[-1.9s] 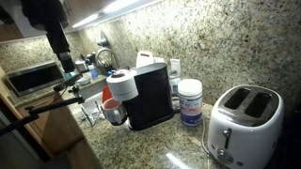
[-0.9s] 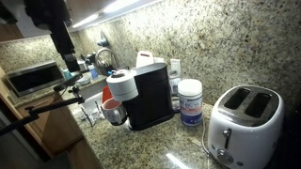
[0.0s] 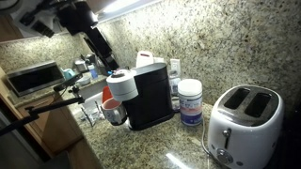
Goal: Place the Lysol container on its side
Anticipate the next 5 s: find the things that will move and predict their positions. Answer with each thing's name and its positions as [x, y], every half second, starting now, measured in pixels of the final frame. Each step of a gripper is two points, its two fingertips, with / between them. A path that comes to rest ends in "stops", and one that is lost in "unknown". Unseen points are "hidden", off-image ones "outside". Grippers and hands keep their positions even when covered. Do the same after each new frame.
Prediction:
gripper: [116, 69]/[108, 65] [138, 69]/[133, 63] [148, 71]/[145, 64] [150, 73]/[146, 67] [151, 74]/[147, 67] [157, 85]/[152, 79] [173, 87]/[168, 80] [177, 90]/[171, 82] [177, 79]/[171, 72] [180, 80]/[175, 72] [180, 86]/[177, 76]

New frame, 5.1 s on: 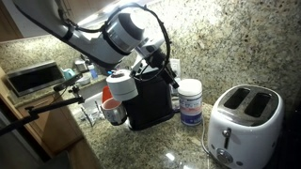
gripper: [177, 87]/[174, 78] [177, 87]/[174, 78] [179, 87]/[176, 78] [182, 89]/[181, 78] [187, 91]/[186, 80] [190, 87]/[188, 76] [188, 85]/[187, 74] [190, 91]/[188, 79] [190, 86]/[188, 76] [188, 80]/[185, 70] [190, 78]/[187, 69]

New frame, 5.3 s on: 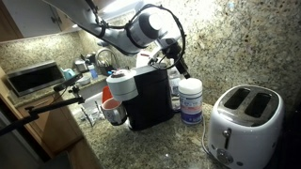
gripper: [189, 78]/[186, 69] [189, 82]/[187, 74] [191, 85]/[189, 78] [191, 84]/[190, 78] [193, 81]/[192, 78] [193, 82]/[192, 78] [193, 79]/[193, 79] [194, 81]/[194, 80] [196, 82]/[196, 82] [195, 84]/[195, 84] [193, 84]/[193, 84]

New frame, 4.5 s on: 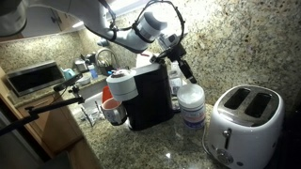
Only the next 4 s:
white Lysol wipes container: [192, 106] [191, 106] [191, 106] [191, 106] [188, 119] [184, 139] [182, 140] stops
gripper: [195, 84]/[195, 84] [193, 84]/[193, 84] [193, 84]/[193, 84] [192, 84]/[192, 84] [192, 84]/[192, 83] [191, 83]/[192, 81] [199, 83]/[198, 79] [203, 83]/[198, 75] [195, 96]/[189, 82]

